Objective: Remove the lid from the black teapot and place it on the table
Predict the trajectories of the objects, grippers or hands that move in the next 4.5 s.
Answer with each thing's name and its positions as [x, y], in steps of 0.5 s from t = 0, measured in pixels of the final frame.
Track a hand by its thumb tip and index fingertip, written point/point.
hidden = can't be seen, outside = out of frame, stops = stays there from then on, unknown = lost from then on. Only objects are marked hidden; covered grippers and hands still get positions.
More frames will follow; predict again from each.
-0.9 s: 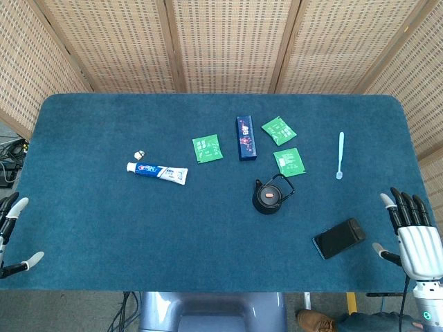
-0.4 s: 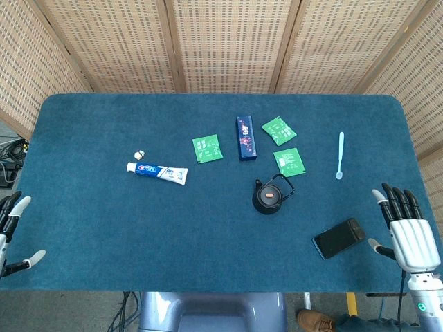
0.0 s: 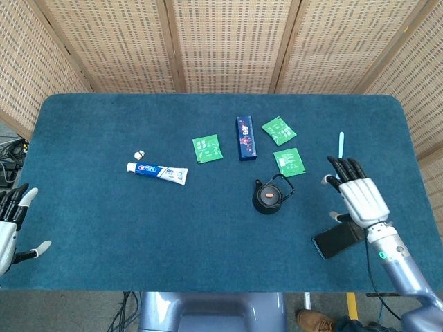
black teapot lid: [269, 195] [269, 195] [269, 195] [269, 195] [269, 195] [269, 195] [267, 191] [251, 200] [241, 208] [241, 209]
left robot hand: [50, 243]/[37, 190] [50, 236]/[37, 183] stops
right robot hand: [332, 214]/[323, 182] [293, 196]/[290, 177] [277, 196]/[275, 184] [272, 198]/[271, 188] [269, 199]/[268, 190] [269, 198]/[268, 192] [266, 193]/[264, 187] [251, 202]/[249, 196] [240, 212]/[237, 205] [243, 221]/[230, 193]

